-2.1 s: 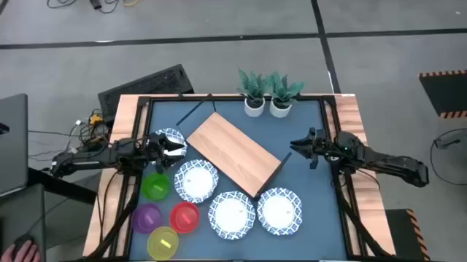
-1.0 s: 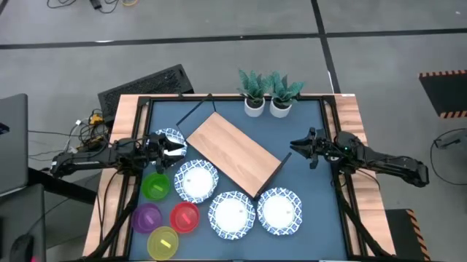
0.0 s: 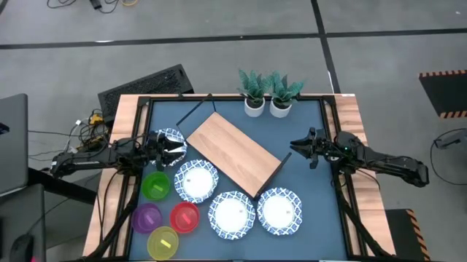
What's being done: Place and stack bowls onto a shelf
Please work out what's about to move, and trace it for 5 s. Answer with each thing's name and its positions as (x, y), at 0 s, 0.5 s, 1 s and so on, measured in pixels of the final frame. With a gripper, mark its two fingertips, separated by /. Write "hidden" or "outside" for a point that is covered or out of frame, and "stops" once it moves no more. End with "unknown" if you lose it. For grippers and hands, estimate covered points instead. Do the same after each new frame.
robot's left gripper: (184, 144)/(184, 153) (182, 139)/(183, 144) (180, 135)/(182, 139) (174, 128)/(169, 132) (169, 115)/(174, 119) (158, 114)/(169, 124) (157, 114)/(165, 124) (162, 117)/(168, 128) (162, 123)/(167, 134) (162, 126)/(166, 136) (160, 129)/(162, 133)

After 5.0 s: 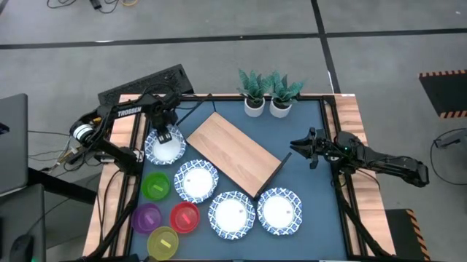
blue patterned paper bowl: (165, 146) (164, 129) (164, 112) (163, 95) (179, 59) (207, 79) (211, 114) (206, 136) (203, 143) (204, 134) (207, 135)
robot's left gripper: (160, 129)/(162, 133) (156, 132)/(156, 133) (155, 115)/(155, 115) (151, 84)/(151, 84) (160, 54)/(160, 54) (190, 76)/(190, 76) (192, 107)/(192, 107) (197, 125)/(197, 125) (209, 123)/(209, 123) (215, 121)/(215, 121) (219, 123)/(219, 123)

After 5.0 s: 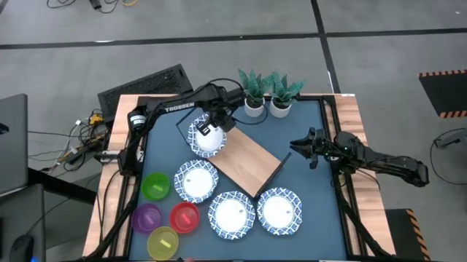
blue patterned paper bowl: (196, 181) (196, 181) (196, 181) (196, 181) (196, 181) (196, 181) (196, 181) (196, 181) (196, 181) (197, 182) (202, 170)
robot's left gripper: (219, 123)/(219, 123) (224, 121)/(222, 123) (236, 114)/(233, 121) (209, 134)/(211, 141) (178, 152)/(184, 158) (177, 164)/(185, 172) (179, 167)/(187, 174) (181, 171)/(183, 173) (183, 177)/(183, 177) (186, 174)/(186, 174) (186, 162)/(186, 162)

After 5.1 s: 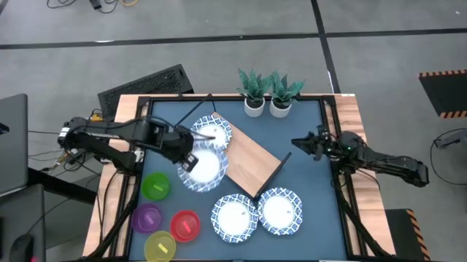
blue patterned paper bowl: (203, 167) (207, 132) (208, 125) (211, 124) (214, 127) (212, 128) stops
robot's left gripper: (189, 154)/(189, 154) (190, 124)/(190, 124) (195, 121)/(195, 121) (200, 134)/(200, 134) (203, 136)/(203, 136) (201, 138)/(201, 138) (198, 139)/(198, 139) (200, 144)/(200, 144) (201, 142)/(202, 142) (199, 142)/(203, 138) (193, 146)/(199, 141)
robot's right gripper: (293, 141)/(292, 139) (314, 125)/(312, 121) (311, 116)/(309, 113) (307, 117)/(305, 114) stops

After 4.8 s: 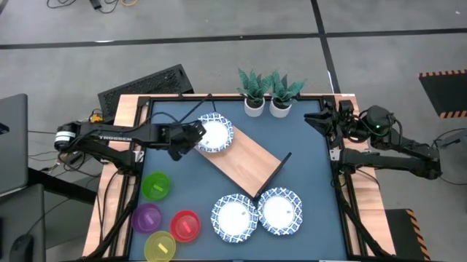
robot's left gripper: (197, 143)/(203, 138) (200, 155)/(206, 154) (210, 178)/(215, 181) (221, 195)/(225, 199) (223, 201)/(228, 206) (221, 200)/(226, 205) (221, 199)/(225, 204) (221, 199)/(225, 204) (225, 206)/(230, 211) (227, 207)/(227, 207) (219, 204)/(219, 204)
robot's right gripper: (305, 119)/(304, 115) (302, 123)/(301, 119) (301, 127)/(300, 123) (299, 131)/(298, 127) stops

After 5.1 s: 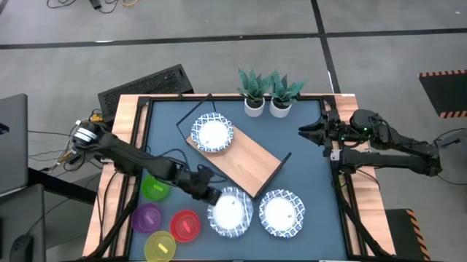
blue patterned paper bowl: (230, 212) (226, 167) (218, 135) (217, 126) (211, 127) (210, 128) (212, 131) stops
robot's left gripper: (217, 199)/(217, 199) (207, 155)/(207, 155) (204, 139)/(204, 139) (204, 137)/(204, 137) (199, 138)/(199, 138) (197, 139)/(197, 139) (202, 143)/(202, 143) (204, 144)/(204, 144) (204, 146)/(206, 142) (203, 146)/(205, 139) (202, 153)/(205, 147)

